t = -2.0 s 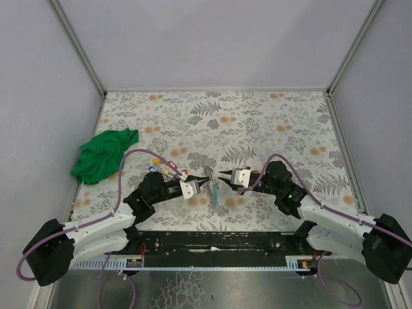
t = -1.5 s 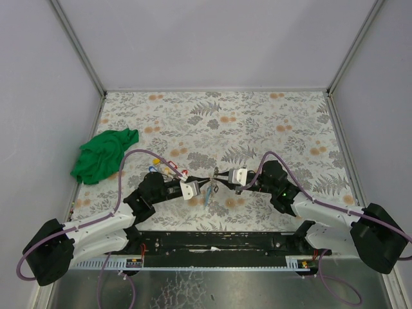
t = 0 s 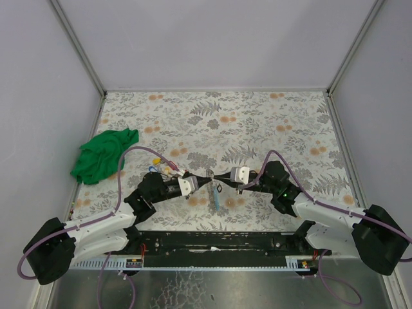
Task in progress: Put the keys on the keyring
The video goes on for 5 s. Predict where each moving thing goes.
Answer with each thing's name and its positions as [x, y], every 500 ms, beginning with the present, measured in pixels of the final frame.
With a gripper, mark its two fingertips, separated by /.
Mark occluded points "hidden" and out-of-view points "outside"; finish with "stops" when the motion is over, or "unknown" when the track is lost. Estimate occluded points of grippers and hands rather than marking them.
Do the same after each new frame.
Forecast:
metal keyring with blue handle: [213, 189] [215, 189] [220, 190] [221, 185] [221, 182] [224, 183] stops
robot's left gripper: [213, 180]/[213, 180] [214, 179]/[214, 180] [219, 181]/[219, 182] [216, 179]/[219, 185] [214, 181]/[217, 186] [219, 173]/[222, 177] [221, 170]/[222, 172] [215, 167]/[220, 175] [220, 171]/[221, 181] [223, 175]/[223, 180] [223, 177]/[223, 180]
robot's right gripper: [214, 177]/[214, 176] [213, 175]/[213, 175] [215, 173]/[215, 173] [216, 167]/[216, 167] [218, 168]/[218, 168] [218, 167]/[218, 167] [219, 166]/[219, 166] [221, 168]/[221, 168] [219, 172]/[219, 172] stops

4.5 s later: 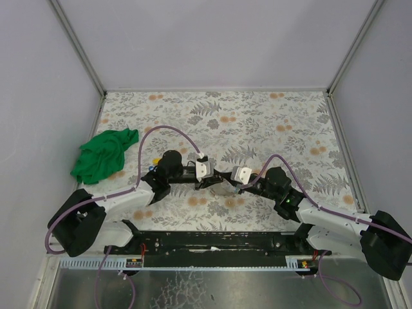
metal keyring with blue handle: [225, 187] [225, 186] [224, 186] [224, 184] [221, 180] [218, 175] [218, 173] [219, 173] [219, 174] [218, 178] [226, 172]
robot's left gripper: [223, 175]/[223, 180] [223, 177]/[223, 180] [222, 178]/[222, 181] [220, 179]/[220, 181] [216, 172]/[217, 174] [215, 167]/[216, 169] [215, 166]/[216, 168] [216, 166]/[217, 167] [216, 166]/[218, 168] [215, 166]/[218, 170] [209, 164]/[213, 172]
robot's right gripper: [219, 173]/[219, 173] [218, 174]/[218, 174] [221, 177]/[223, 172] [222, 177]/[224, 171] [221, 169]/[224, 166] [225, 171]/[228, 170] [221, 167]/[223, 167] [219, 167]/[221, 166] [218, 166]/[218, 166] [219, 166]/[219, 166] [224, 160]/[224, 160]

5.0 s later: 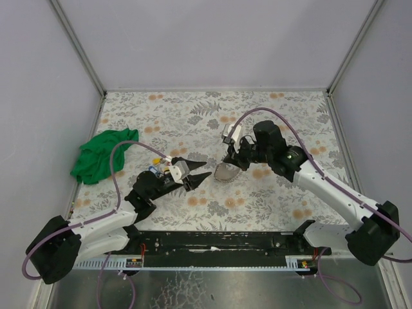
metal keyring with blue handle: [227, 171] [221, 177] [220, 177] [219, 177] [219, 177] [219, 177] [219, 178] stops
robot's left gripper: [208, 164]/[212, 172] [210, 167]/[213, 175] [215, 168]/[217, 175] [217, 173]/[218, 176] [219, 173]/[219, 174] [217, 175]/[217, 176] [216, 175]/[217, 176] [216, 175]/[217, 176] [216, 174]/[217, 177] [218, 175]/[218, 177] [219, 177]/[219, 178]
robot's right gripper: [225, 160]/[225, 160] [223, 169]/[223, 169] [220, 173]/[220, 173] [219, 173]/[219, 173] [219, 174]/[219, 174] [222, 175]/[222, 171] [221, 178]/[220, 174] [219, 177]/[219, 177] stops

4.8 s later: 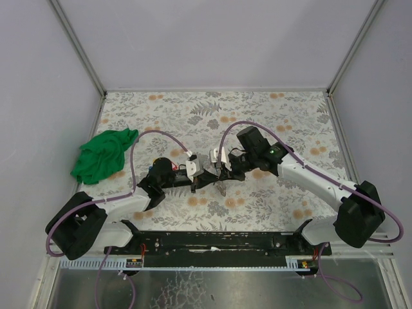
metal keyring with blue handle: [220, 180] [218, 183] [215, 184] [215, 184] [215, 184] [215, 184] [215, 184] [214, 183] [212, 181] stops
key with red outline tag: [172, 165] [172, 165] [172, 165] [172, 165] [172, 165] [172, 165] [183, 157] [189, 151] [190, 150] stops
robot's left gripper: [218, 177]/[219, 178] [212, 184]/[212, 185] [208, 191]/[208, 192] [207, 192]/[207, 192] [207, 192]/[207, 192] [207, 192]/[207, 192] [207, 191]/[207, 191] [206, 189]/[206, 189] [203, 184]/[203, 185] stops
robot's right gripper: [220, 179]/[220, 179] [215, 175]/[215, 170] [194, 171]/[194, 164] [182, 176]/[180, 169] [176, 181]/[174, 175] [176, 180]/[174, 175] [185, 169]/[185, 168] [221, 156]/[222, 156] [228, 152]/[233, 149] [224, 148]/[230, 146] [230, 149]/[230, 149]

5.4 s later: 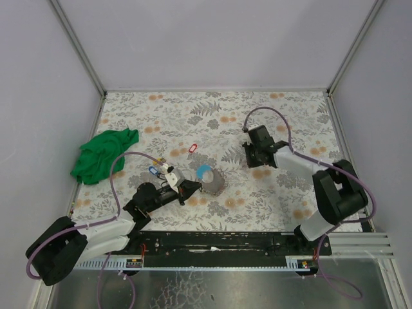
key with red tag: hidden hidden [248, 174] [248, 174] [248, 174] [248, 175] [240, 174] [232, 172] hidden hidden [238, 180]
robot's right gripper: [249, 164]/[249, 164] [246, 180]/[250, 180] [234, 167]/[240, 166] [241, 171]/[245, 167] [242, 171]/[243, 166] [242, 173]/[242, 173] [237, 171]/[237, 171] [237, 168]/[237, 168] [257, 156]/[257, 156] [247, 180]/[247, 180] [233, 181]/[239, 181]

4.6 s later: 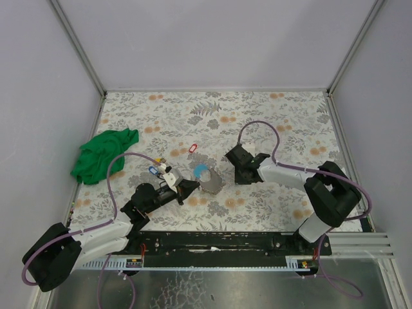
key with red tag: hidden [238, 180] [237, 179] [244, 180] [249, 180] [249, 181] [249, 181] [249, 181] [248, 181] [240, 179] [233, 178]
robot's left gripper: [200, 183]/[200, 183] [200, 183]/[200, 183] [199, 182]/[200, 183] [199, 182]/[200, 183] [200, 183]/[200, 183] [200, 183]/[200, 183] [200, 183]/[200, 183] [200, 183]/[200, 183] [200, 183]/[200, 184] [201, 184]/[202, 184] [211, 190]/[211, 191]
robot's right gripper: [241, 181]/[241, 181] [231, 177]/[240, 176] [231, 177]/[241, 171] [243, 172]/[253, 168] [249, 173]/[259, 170] [242, 176]/[248, 173] [242, 178]/[246, 176] [241, 179]/[242, 179] [243, 178]/[243, 178] [241, 172]/[241, 172] [230, 181]/[230, 181]

